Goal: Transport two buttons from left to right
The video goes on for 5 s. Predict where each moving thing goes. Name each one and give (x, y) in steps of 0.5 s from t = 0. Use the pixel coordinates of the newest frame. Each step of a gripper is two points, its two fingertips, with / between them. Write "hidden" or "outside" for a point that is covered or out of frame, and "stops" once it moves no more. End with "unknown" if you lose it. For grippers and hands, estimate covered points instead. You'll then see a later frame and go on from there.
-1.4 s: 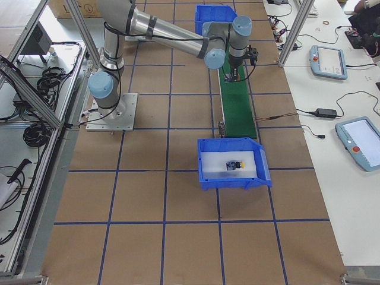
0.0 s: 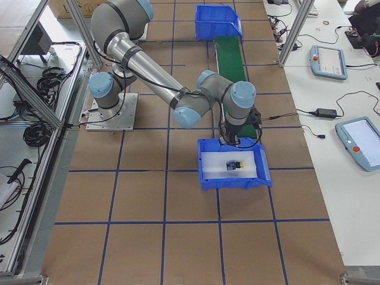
red-capped push button: (228, 141) (228, 149) (228, 158) (230, 161) (231, 164) (233, 163) (234, 163) stops
robot's right gripper: (228, 136)/(231, 144) (229, 147)/(231, 154) (229, 154)/(231, 161) (229, 158)/(231, 166) (231, 160)/(233, 168) (232, 160)/(234, 167) (234, 157)/(236, 165) (234, 158)/(237, 166) stops

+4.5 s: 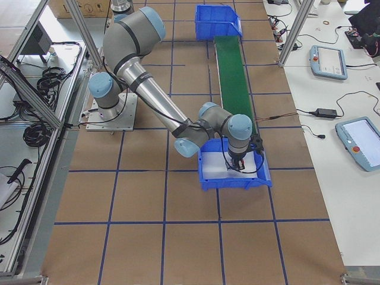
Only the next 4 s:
robot's right gripper: (235, 160)/(237, 167) (235, 160)/(238, 167) (235, 160)/(238, 167) (236, 157)/(240, 170) (236, 152)/(242, 170) (227, 127)/(231, 145) (225, 83)/(228, 98) (221, 51)/(222, 64) (215, 38)/(214, 49)

